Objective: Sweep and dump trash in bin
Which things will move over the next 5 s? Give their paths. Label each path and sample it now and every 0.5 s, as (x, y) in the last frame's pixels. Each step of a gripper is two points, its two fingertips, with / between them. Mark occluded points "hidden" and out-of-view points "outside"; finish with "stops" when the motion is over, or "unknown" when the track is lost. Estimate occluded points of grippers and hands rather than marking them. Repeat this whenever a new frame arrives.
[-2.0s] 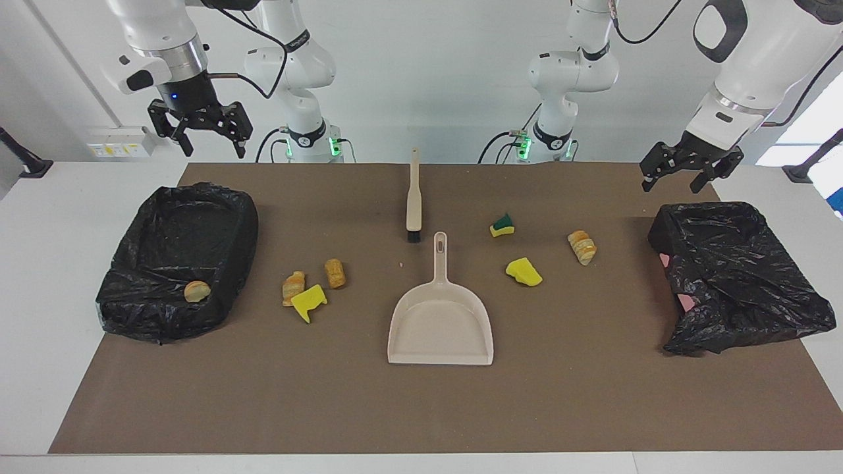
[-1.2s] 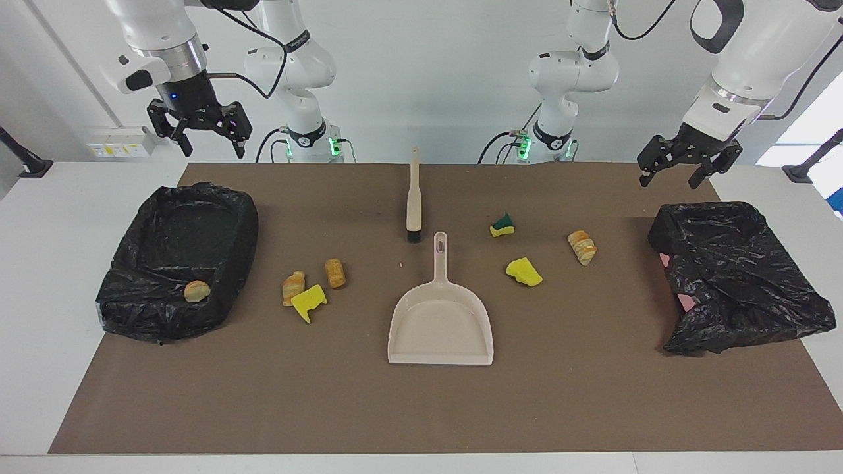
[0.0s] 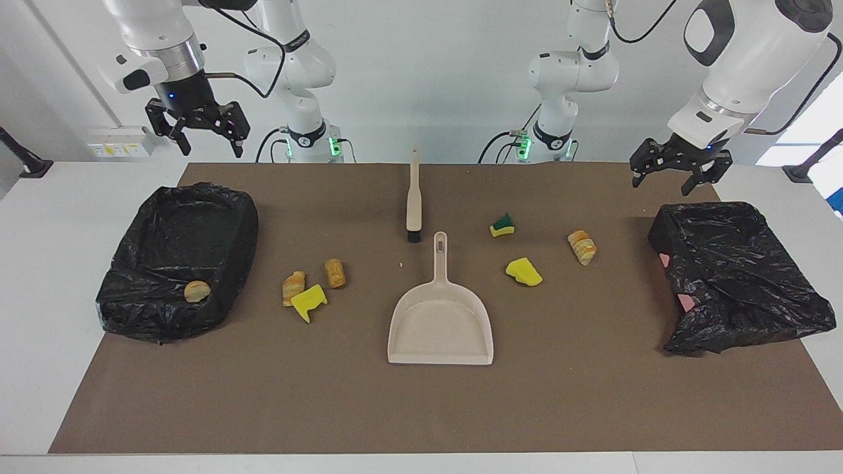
beige hand brush with black bristles: (414, 200) (414, 200) (414, 200) (414, 200) (414, 200) (414, 200) (414, 200) (414, 200) (416, 202) (444, 209) (496, 225)
robot's left gripper: (638, 184)/(683, 191) (612, 184)/(653, 194) (575, 185)/(612, 197) (519, 190)/(555, 202) (457, 190)/(491, 198) (417, 186)/(449, 192) (402, 170)/(432, 177) (404, 176)/(431, 181) (413, 180)/(422, 182) (438, 183)/(447, 183) (474, 199)/(483, 198)
robot's right gripper: (190, 153)/(238, 155) (189, 153)/(237, 155) (190, 153)/(237, 155) (190, 153)/(237, 155) (190, 153)/(237, 156) (189, 153)/(237, 156) (189, 153)/(237, 156) (189, 153)/(237, 156) (189, 153)/(236, 156) (190, 153)/(237, 156) (224, 158)/(272, 158)

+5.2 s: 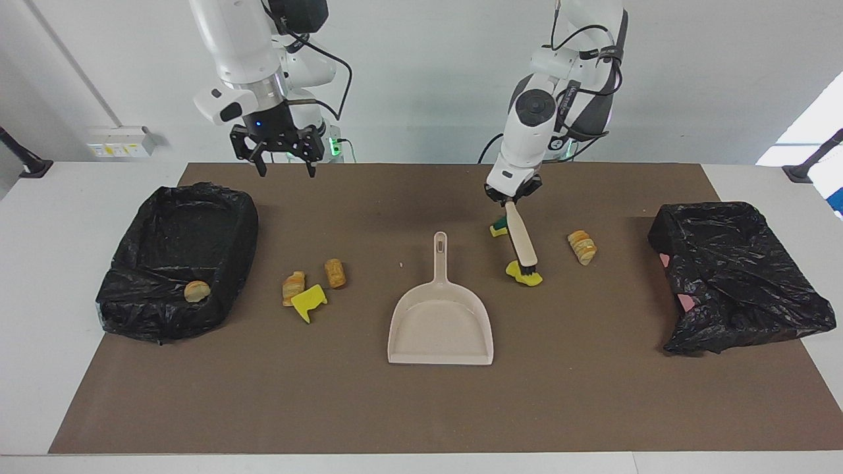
beige dustpan: (440, 317) (440, 317) (440, 317) (440, 317) (440, 317) (437, 315) (433, 302) (404, 244) (415, 222) stops
beige hand brush with black bristles: (519, 232) (563, 237) (608, 241) (596, 238) (570, 236) (535, 231) (523, 227) (546, 233) (528, 225) (509, 220) (496, 215)
green and yellow sponge piece: (502, 225) (502, 225) (502, 225) (502, 225) (501, 225) (493, 223) (478, 217) (478, 217) (478, 217) (473, 215) (468, 215)
yellow sponge piece: (524, 271) (523, 271) (524, 271) (524, 271) (524, 271) (522, 271) (507, 271) stops
striped croissant piece: (582, 246) (582, 246) (582, 246) (569, 246) (550, 245) (515, 238) (498, 234) (498, 234) (498, 234) (491, 233) (481, 232)
robot's left gripper: (501, 205)/(510, 203) (553, 212)/(563, 211) (599, 215)/(608, 215) (593, 214)/(602, 214) (561, 212)/(570, 212) (521, 204)/(529, 204) (511, 202)/(520, 201) (534, 208)/(543, 208) (514, 201)/(522, 200) (491, 197)/(499, 196) (485, 195)/(493, 194)
robot's right gripper: (264, 173)/(309, 174) (360, 228)/(401, 229) (418, 256)/(455, 257) (419, 263)/(456, 263) (423, 266)/(448, 266) (428, 267)/(441, 267) (390, 254)/(402, 248) (347, 221)/(353, 211) (375, 212)/(376, 202) (363, 221)/(364, 211) (373, 220)/(375, 211)

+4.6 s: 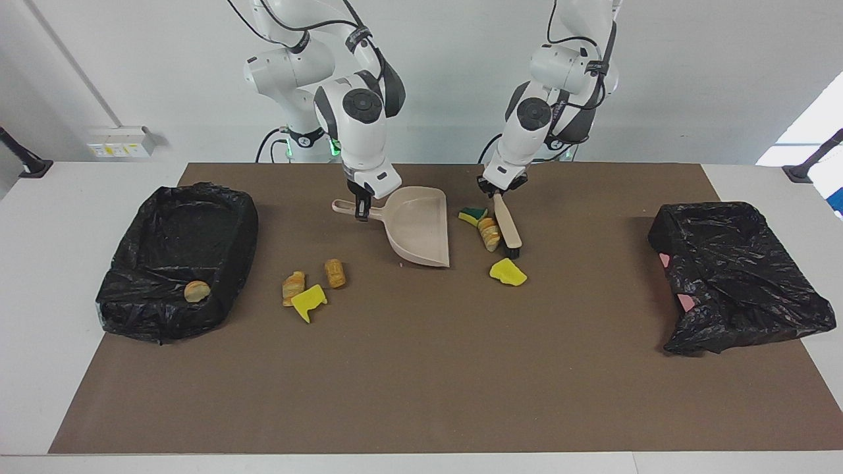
beige dustpan: (412, 224) (419, 226) (419, 228) (419, 228) (419, 230) (423, 232) (424, 233) (424, 233) (424, 233) (423, 233) (388, 228)
beige hand brush with black bristles: (504, 219) (493, 214) (466, 207) (440, 202) (465, 220) (515, 249) (524, 263) (483, 247) (461, 235) (485, 240) (489, 233)
green and yellow sponge piece: (472, 215) (466, 215) (452, 215) (420, 212) (421, 213) (430, 215) (432, 216) (432, 215) (430, 215) (427, 216) (396, 210)
yellow sponge piece: (507, 271) (507, 271) (507, 271) (507, 271) (507, 271) (506, 271) (498, 269) (456, 259) (427, 252) (423, 252) (386, 247)
striped croissant piece: (489, 233) (479, 232) (452, 233) (431, 233) (429, 236) (431, 239) (432, 240) (430, 237) (419, 231) (413, 229) (379, 223)
robot's left gripper: (489, 196)/(497, 195) (479, 193)/(487, 193) (451, 185)/(459, 184) (419, 178)/(426, 178) (443, 195)/(451, 195) (503, 222)/(513, 223) (531, 243)/(541, 245) (493, 225)/(501, 229) (454, 199)/(462, 203) (493, 219)/(502, 220) (482, 206)/(491, 206)
robot's right gripper: (365, 220)/(366, 211) (373, 221)/(375, 211) (372, 222)/(374, 213) (372, 222)/(374, 213) (372, 222)/(374, 213) (377, 217)/(381, 208) (377, 217)/(381, 208) (377, 217)/(381, 208) (377, 217)/(381, 208) (377, 217)/(381, 208) (347, 210)/(352, 201)

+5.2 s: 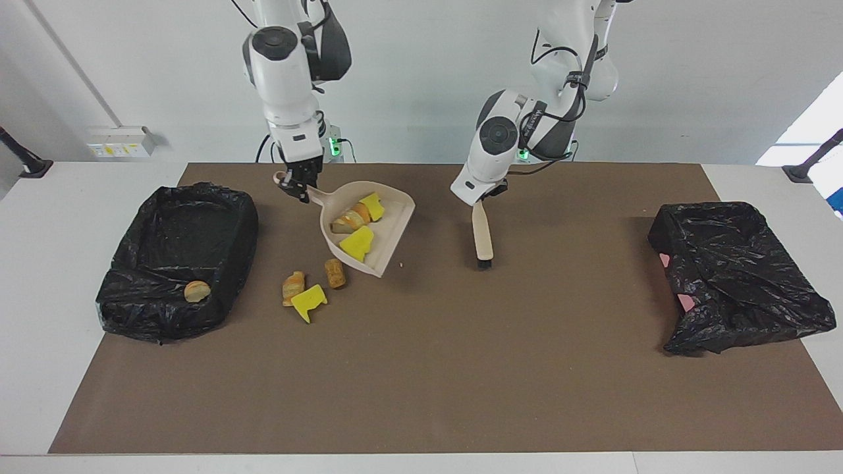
beige dustpan: (361, 224) (242, 223) (162, 210) (151, 207) (139, 204) (117, 181) (188, 184) (304, 215) (403, 265) (457, 314) (458, 334)
beige hand brush with black bristles: (481, 226) (453, 204) (451, 202) (448, 200) (448, 200) (448, 200) (448, 200) (448, 200) (448, 200) hidden hidden
green and yellow sponge piece: (371, 205) (262, 204) (185, 197) (198, 199) (199, 208) (199, 209) hidden (199, 209) stops
yellow sponge piece: (357, 244) (231, 242) (156, 230) (178, 233) (192, 242) (187, 255) stops
striped croissant piece: (352, 219) (236, 216) (158, 205) (179, 212) (199, 221) stops
robot's left gripper: (470, 199)/(479, 198) (442, 180)/(450, 180) (441, 179)/(454, 179) (452, 201)/(482, 196) (507, 240)/(538, 239) (571, 250)/(607, 254) (618, 241)/(658, 246) (649, 219)/(691, 222) (663, 192)/(706, 192) (666, 185)/(711, 184) (666, 185)/(710, 184)
robot's right gripper: (303, 201)/(310, 192) (184, 195)/(194, 186) (95, 180)/(106, 171) (81, 188)/(86, 177) (72, 188)/(74, 176) (42, 157)/(46, 145) (108, 137)/(119, 128) (263, 164)/(276, 159) (375, 213)/(388, 210) (441, 260)/(454, 258) (441, 281)/(454, 280)

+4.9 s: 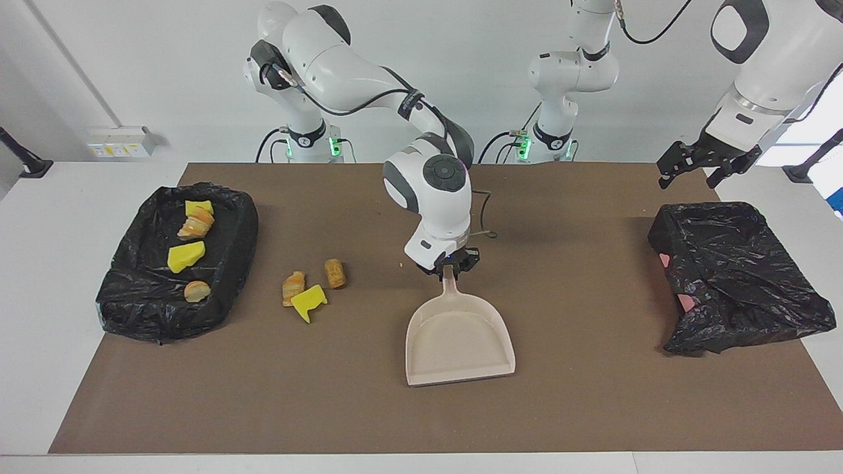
beige hand brush with black bristles: hidden hidden (448, 200) (448, 200) (448, 200) (448, 200) (448, 200) (448, 200) (440, 197) (401, 193) (327, 210)
robot's left gripper: (666, 185)/(710, 184) (666, 185)/(710, 184) (664, 185)/(708, 184) (630, 193)/(676, 195) (572, 220)/(615, 224) (507, 248)/(547, 254) (448, 255)/(485, 259) (426, 269)/(462, 268) (436, 275)/(457, 275) (445, 279)/(457, 279) (475, 287)/(488, 290)
robot's right gripper: (442, 279)/(455, 278) (425, 286)/(455, 284) (407, 253)/(448, 247) (405, 171)/(444, 166) (422, 159)/(456, 154) (429, 164)/(460, 161) (434, 172)/(462, 170) (443, 174)/(452, 173) (438, 172)/(447, 171) (398, 158)/(407, 158) (326, 165)/(336, 165)

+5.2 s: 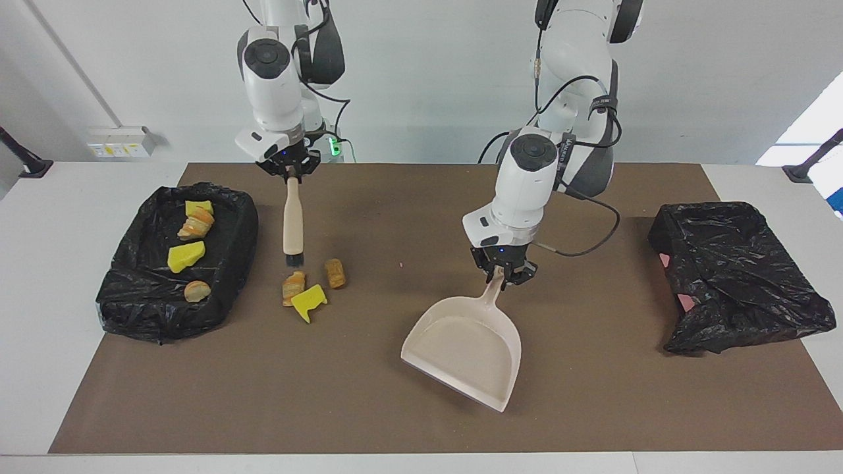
beige dustpan: (466, 344) (467, 302) (460, 267) (439, 251) (437, 252) (435, 254) (435, 255) (435, 255) (433, 257) (438, 264) (453, 274)
beige hand brush with black bristles: (292, 219) (276, 265) (287, 264) (319, 252) (369, 235) (401, 223) (380, 231) (382, 253) (389, 253) (377, 226) (350, 187)
golden pastry piece: (292, 287) (293, 287) (299, 283) (328, 270) (379, 261) (407, 255) (412, 252) (412, 252) (412, 253) (418, 258) (435, 267)
small brown bread roll: (335, 273) (335, 273) (336, 272) (350, 265) (397, 257) (425, 252) (433, 252) (433, 253) (433, 255) (440, 261) (458, 271)
notched yellow sponge piece: (308, 302) (309, 301) (319, 297) (350, 288) (390, 285) (408, 283) (411, 283) (414, 281) (423, 280) (437, 284) (453, 295)
robot's left gripper: (491, 281)/(503, 287) (520, 265)/(527, 275) (512, 246)/(515, 256) (486, 225)/(490, 235) (483, 224)/(487, 233) (482, 226)/(486, 235) (480, 226)/(484, 235) (480, 226)/(484, 235) (479, 226)/(484, 236) (477, 233)/(481, 242) (521, 251)/(526, 261)
robot's right gripper: (287, 184)/(297, 183) (263, 231)/(274, 230) (274, 231)/(283, 230) (303, 224)/(312, 221) (354, 211)/(363, 208) (394, 198)/(402, 194) (364, 196)/(373, 192) (352, 237)/(360, 233) (381, 218)/(390, 215) (362, 200)/(372, 198) (352, 144)/(363, 144)

